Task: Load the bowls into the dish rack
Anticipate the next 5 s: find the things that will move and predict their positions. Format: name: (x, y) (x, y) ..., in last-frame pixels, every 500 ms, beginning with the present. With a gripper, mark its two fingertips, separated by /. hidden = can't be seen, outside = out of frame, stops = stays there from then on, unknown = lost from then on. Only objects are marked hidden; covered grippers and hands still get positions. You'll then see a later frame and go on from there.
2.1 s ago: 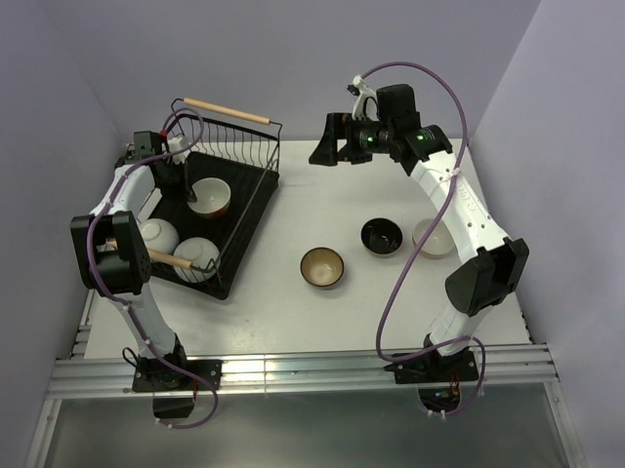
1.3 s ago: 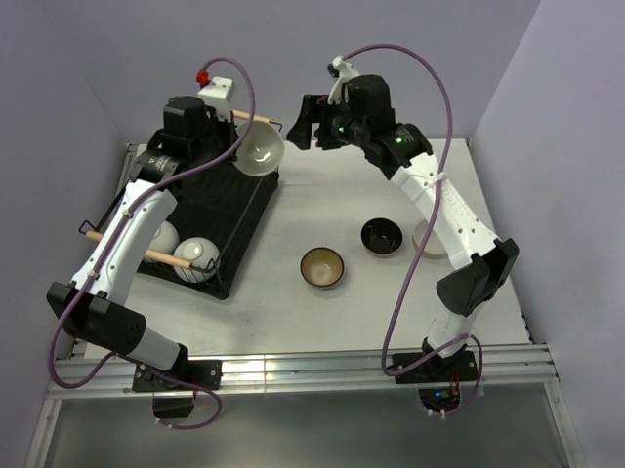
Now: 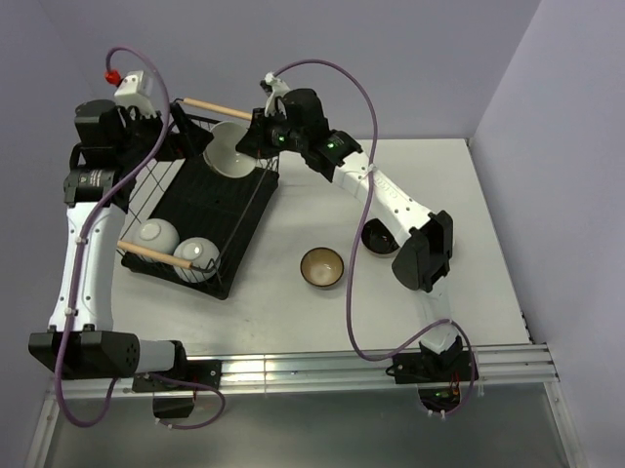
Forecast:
beige bowl with orange floral pattern: (229, 149) (226, 155) (227, 157) (227, 157) (227, 157) (221, 160) (219, 161) (209, 168) (201, 183) (194, 195) (192, 200)
robot's left gripper: (181, 135)/(212, 134) (201, 169)/(218, 160) (211, 171)/(225, 161) (220, 170)/(232, 161) (217, 168)/(229, 159) (209, 169)/(221, 158) (208, 169)/(219, 158) (197, 178)/(210, 165) (190, 197)/(203, 183) (181, 207)/(197, 194) (175, 207)/(194, 197)
robot's right gripper: (238, 146)/(240, 146) (228, 156)/(230, 155) (227, 159)/(229, 159) (227, 159)/(229, 159) (228, 159)/(231, 159) (220, 162)/(232, 160) (217, 160)/(236, 158) (218, 160)/(238, 157) (227, 160)/(248, 159) (246, 157)/(267, 158) (249, 161)/(270, 161)

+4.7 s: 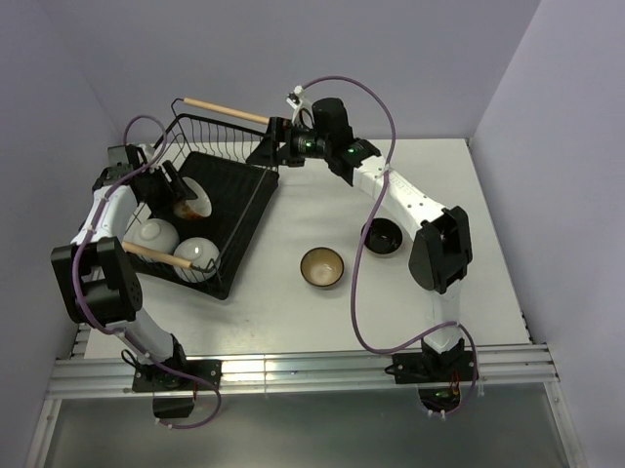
beige bowl with orange floral pattern: (191, 199) (192, 201) (195, 202) (198, 203) (200, 204) (201, 207) (202, 210) (205, 212) (209, 215) (221, 220) (229, 223)
robot's left gripper: (179, 208)/(196, 196) (178, 208)/(198, 200) (184, 204)/(206, 201) (189, 201)/(212, 203) (192, 200)/(214, 204) (191, 202)/(214, 207) (190, 205)/(213, 211) (196, 206)/(226, 214) (199, 207)/(231, 215) (200, 197)/(232, 205) (201, 195)/(232, 199)
robot's right gripper: (248, 160)/(268, 160) (250, 161)/(271, 161) (253, 161)/(274, 161) (255, 161)/(276, 161) (258, 162)/(279, 162) (259, 163)/(280, 163) (259, 163)/(280, 163) (260, 164)/(282, 164) (260, 164)/(282, 163) (261, 164)/(284, 164) (274, 158)/(297, 156)

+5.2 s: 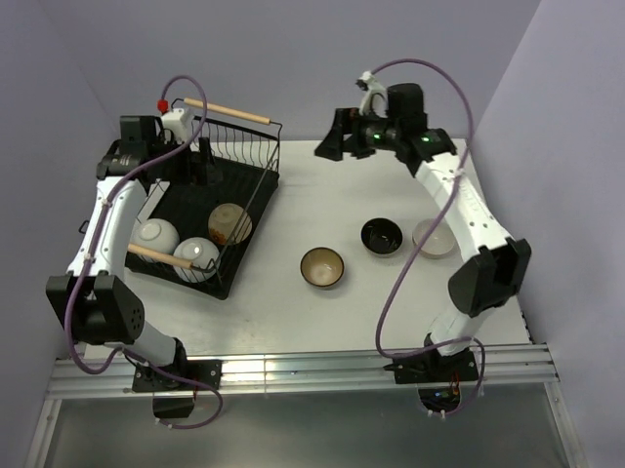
beige bowl with white interior: (434, 238) (434, 238) (434, 238) (434, 238) (403, 197) (368, 152) (311, 135) (254, 162) (245, 170) (239, 174) (237, 174)
robot's left gripper: (193, 175)/(222, 177) (198, 164)/(226, 170) (201, 176)/(228, 181) (199, 177)/(227, 182) (201, 185)/(228, 189) (185, 167)/(209, 167) (194, 161)/(210, 160) (213, 174)/(224, 170) (224, 182)/(238, 175) (234, 181)/(245, 173) (231, 180)/(241, 172)
robot's right gripper: (315, 152)/(339, 148) (419, 195)/(448, 196) (446, 233)/(470, 239) (440, 233)/(454, 237) (437, 238)/(439, 238) (430, 168)/(432, 169) (316, 134)/(318, 134) (256, 169)/(258, 169) (248, 172)/(250, 171) (241, 175)/(243, 175) (239, 175)/(245, 172)

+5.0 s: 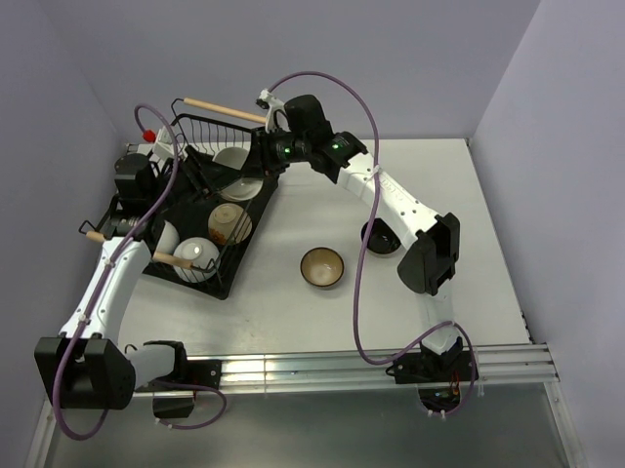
beige bowl with white interior: (237, 174) (215, 173) (197, 179) (178, 187) (164, 191) (161, 190) (162, 192) (165, 194) (170, 200) (176, 203) (188, 211)
robot's left gripper: (231, 180)/(241, 172) (210, 181)/(220, 169) (179, 182)/(195, 170) (166, 198)/(187, 188) (154, 196)/(177, 191) (154, 190)/(177, 191) (152, 190)/(175, 195) (155, 188)/(177, 197) (156, 192)/(186, 204) (162, 191)/(193, 204) (172, 188)/(204, 199)
robot's right gripper: (239, 175)/(245, 172) (231, 174)/(252, 167) (245, 170)/(268, 166) (248, 173)/(270, 169) (249, 176)/(271, 173) (258, 175)/(279, 173) (263, 173)/(284, 172) (264, 173)/(285, 172) stops

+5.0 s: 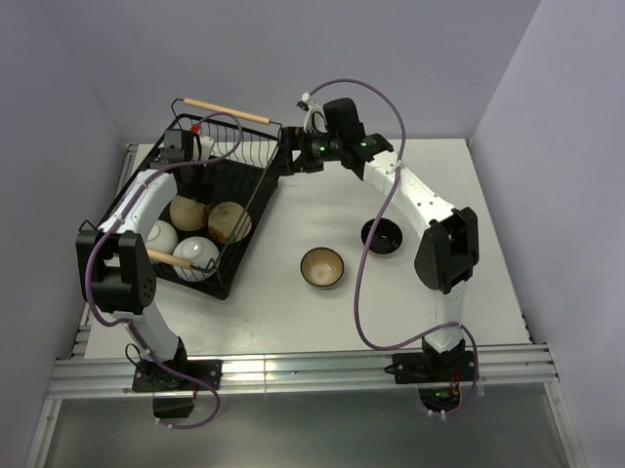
brown bowl with dark rim: (321, 267) (321, 267) (321, 267) (321, 267) (321, 267) (318, 264) (308, 221) (299, 182) (295, 168) (292, 168) (289, 168)
robot's left gripper: (172, 188)/(204, 199) (180, 169)/(213, 178) (194, 158)/(223, 171) (194, 187)/(219, 196) (193, 190)/(218, 198) (196, 193)/(220, 200) (197, 175)/(221, 183) (243, 167)/(261, 170) (264, 175)/(282, 173) (273, 178)/(285, 173) (275, 178)/(284, 173)
robot's right gripper: (268, 172)/(289, 170) (305, 168)/(328, 165) (375, 200)/(400, 198) (335, 234)/(355, 224) (329, 256)/(344, 245) (330, 257)/(332, 256) (320, 218)/(320, 218) (313, 165)/(313, 165) (307, 162)/(308, 162) (304, 164)/(304, 164) (300, 166)/(300, 166)

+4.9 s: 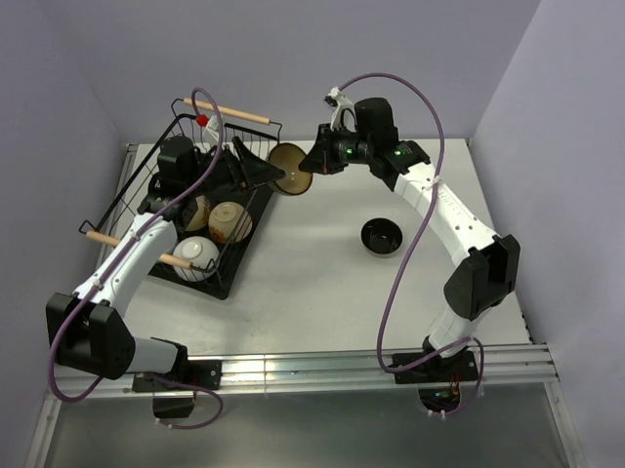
brown bowl with dark rim: (289, 169) (285, 167) (269, 168) (230, 158) (203, 156) (206, 168) (208, 169) (210, 169) (220, 167) (227, 166) (227, 168)
robot's left gripper: (275, 178)/(284, 172) (272, 177)/(280, 170) (258, 179)/(265, 168) (220, 171)/(227, 157) (192, 167)/(208, 155) (196, 177)/(211, 166) (198, 177)/(214, 167) (200, 175)/(217, 168) (211, 170)/(231, 169) (219, 166)/(240, 172) (223, 166)/(243, 175)
robot's right gripper: (300, 166)/(300, 166) (296, 164)/(297, 164) (279, 155)/(288, 154) (269, 150)/(286, 146) (276, 155)/(294, 153) (278, 160)/(296, 158) (282, 162)/(300, 161) stops

